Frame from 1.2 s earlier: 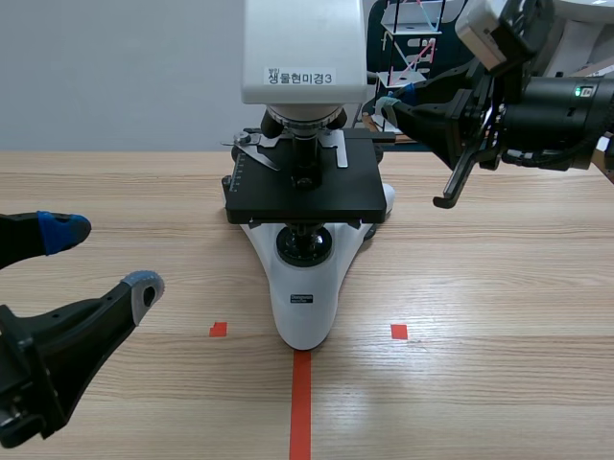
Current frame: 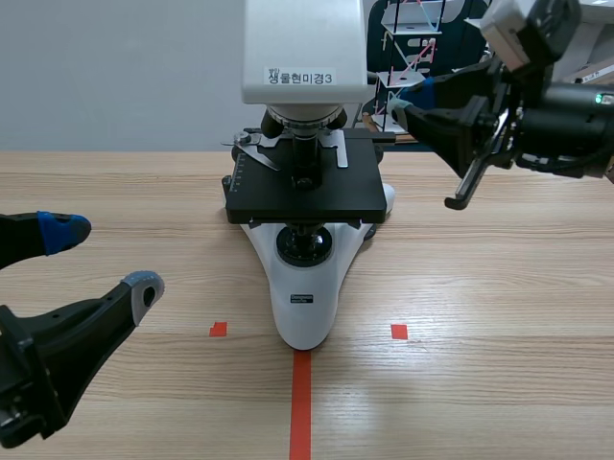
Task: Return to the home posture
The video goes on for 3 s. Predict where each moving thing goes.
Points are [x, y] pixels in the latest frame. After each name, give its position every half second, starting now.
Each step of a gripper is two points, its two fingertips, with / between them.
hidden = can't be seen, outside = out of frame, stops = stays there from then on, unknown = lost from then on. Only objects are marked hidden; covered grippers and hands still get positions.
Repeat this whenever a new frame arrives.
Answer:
robot's right gripper: [396, 119]/[404, 106] [469, 180]/[541, 119] [464, 254]/[550, 195] [465, 264]/[550, 205] stops

